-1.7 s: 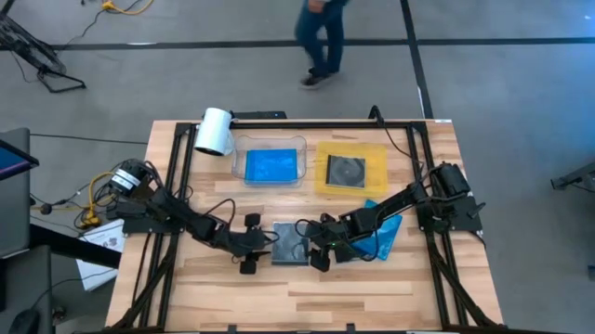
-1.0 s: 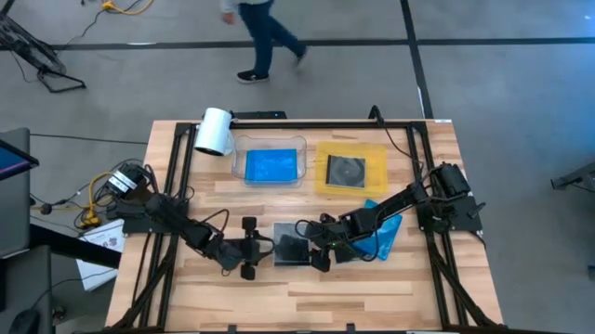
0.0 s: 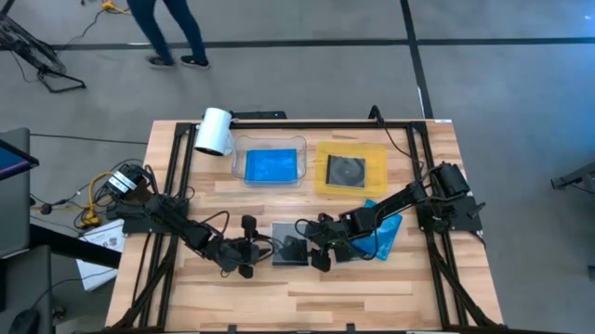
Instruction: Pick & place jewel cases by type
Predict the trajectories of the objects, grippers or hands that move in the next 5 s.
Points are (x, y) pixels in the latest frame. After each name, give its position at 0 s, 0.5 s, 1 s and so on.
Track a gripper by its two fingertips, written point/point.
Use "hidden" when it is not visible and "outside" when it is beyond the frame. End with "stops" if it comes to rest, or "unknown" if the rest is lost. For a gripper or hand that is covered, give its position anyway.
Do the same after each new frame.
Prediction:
robot's right gripper: (307, 257)/(309, 244) (305, 259)/(306, 247) (304, 259)/(304, 247) (303, 258)/(303, 245) (303, 258)/(303, 246) (305, 259)/(305, 247) (305, 259)/(305, 247) (308, 249)/(308, 235) (309, 247)/(310, 232) (310, 243)/(311, 227) (308, 252)/(309, 236)

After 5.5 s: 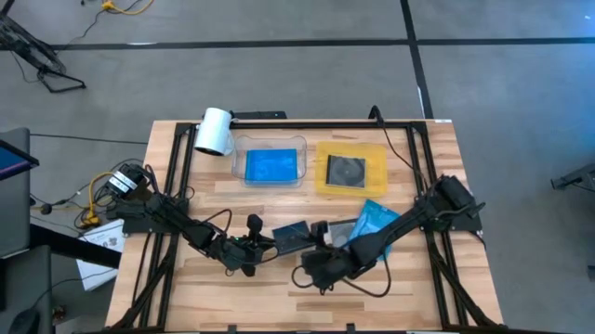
black CD jewel case: (293, 238) (294, 237) (294, 237) (296, 231) (301, 229) (306, 228) (308, 225) (310, 221) (319, 210) (331, 195) (342, 175)
robot's right gripper: (302, 255)/(301, 240) (299, 247)/(298, 240) (299, 245)/(298, 242) (302, 242)/(302, 240) (303, 240)/(303, 238) (308, 235)/(308, 232) (310, 232)/(311, 230) (311, 229)/(312, 228) (319, 221)/(319, 219) (330, 207)/(330, 205) (339, 180)/(340, 179)

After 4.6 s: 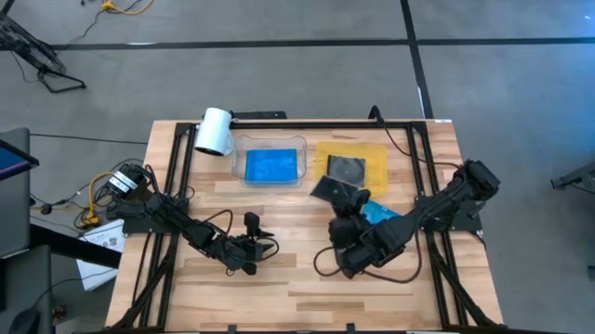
black CD jewel case: (334, 192) (344, 171) (349, 167) (353, 164) (358, 161) (357, 164) (358, 168) stops
robot's right gripper: (332, 202)/(332, 201) (340, 176)/(341, 175) (343, 161)/(344, 161) (348, 157)/(348, 156) (353, 155)/(354, 154) (351, 154)/(352, 153) (351, 155)/(353, 154) (348, 159)/(351, 157) (340, 164)/(345, 160) (341, 163)/(345, 158) (348, 187)/(352, 181)

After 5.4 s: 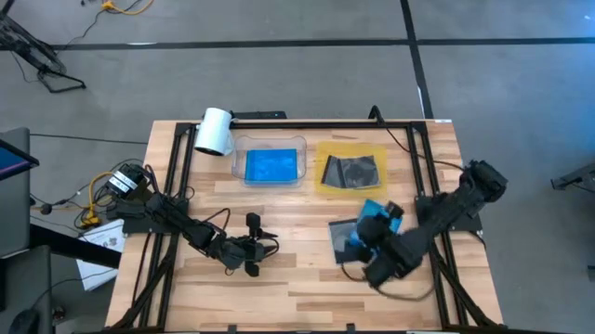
blue Blu-ray case: (375, 229) (375, 229) (375, 229) (371, 232) (367, 234) (367, 235) (359, 241) (344, 250) (339, 252) stops
black CD jewel case: (351, 240) (351, 240) (351, 240) (351, 240) (351, 240) (351, 240) (342, 249) (328, 263) (324, 266) stops
robot's left gripper: (277, 238)/(277, 246) (282, 236)/(282, 245) (282, 237)/(282, 246) (282, 237)/(282, 246) (282, 238)/(282, 247) (287, 240)/(286, 250) (286, 240)/(286, 249) (287, 243)/(286, 252) (290, 243)/(290, 251) (301, 244)/(303, 250) (315, 251)/(318, 261)
robot's right gripper: (360, 220)/(364, 215) (378, 226)/(384, 223) (377, 231)/(383, 229) (361, 239)/(366, 236) (344, 249)/(347, 245) (366, 233)/(370, 230) (370, 231)/(376, 228) (350, 246)/(357, 239) (333, 240)/(339, 232) (346, 257)/(349, 247) (348, 262)/(351, 250)

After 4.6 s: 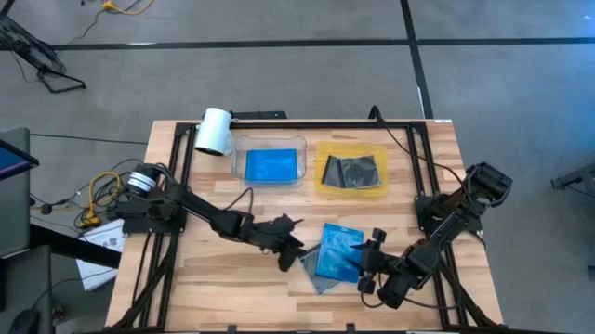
blue Blu-ray case: (339, 252) (339, 252) (340, 252) (340, 252) (339, 252) (335, 250) (331, 249) (330, 248) (333, 248) (332, 246) (329, 242)
robot's left gripper: (303, 245)/(305, 251) (313, 249)/(318, 259) (315, 243)/(321, 252) (317, 249)/(323, 258) (317, 247)/(323, 256) (317, 248)/(323, 257) (318, 248)/(324, 257) (320, 249)/(324, 255) (321, 250)/(323, 254) stops
robot's right gripper: (347, 258)/(350, 248) (349, 261)/(353, 249) (352, 260)/(355, 249) (359, 260)/(363, 249) (363, 258)/(366, 249) (359, 256)/(363, 247) (352, 256)/(354, 248) (348, 257)/(350, 249) (353, 255)/(355, 247) (367, 250)/(371, 242) (367, 249)/(370, 242)

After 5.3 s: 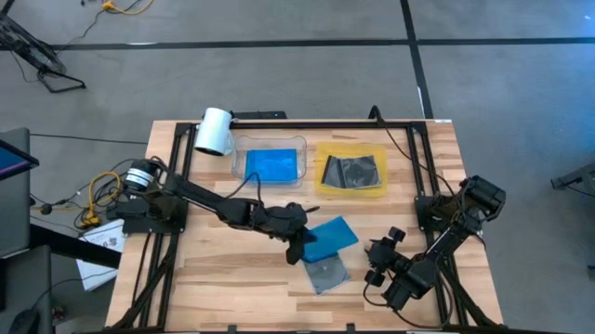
blue Blu-ray case: (327, 239) (308, 220) (289, 199) (275, 173) (266, 160) (266, 158) (269, 161) (273, 163) stops
robot's left gripper: (318, 240)/(318, 240) (304, 225)/(304, 225) (281, 203)/(281, 203) (266, 176)/(266, 176) (259, 157)/(259, 157) (258, 151)/(258, 151) (261, 152)/(261, 152) (264, 157)/(264, 157) (264, 163)/(264, 163) (266, 168)/(266, 168) (263, 155)/(263, 163)
robot's right gripper: (366, 249)/(370, 242) (365, 248)/(369, 241) (363, 245)/(367, 238) (357, 242)/(361, 234) stops

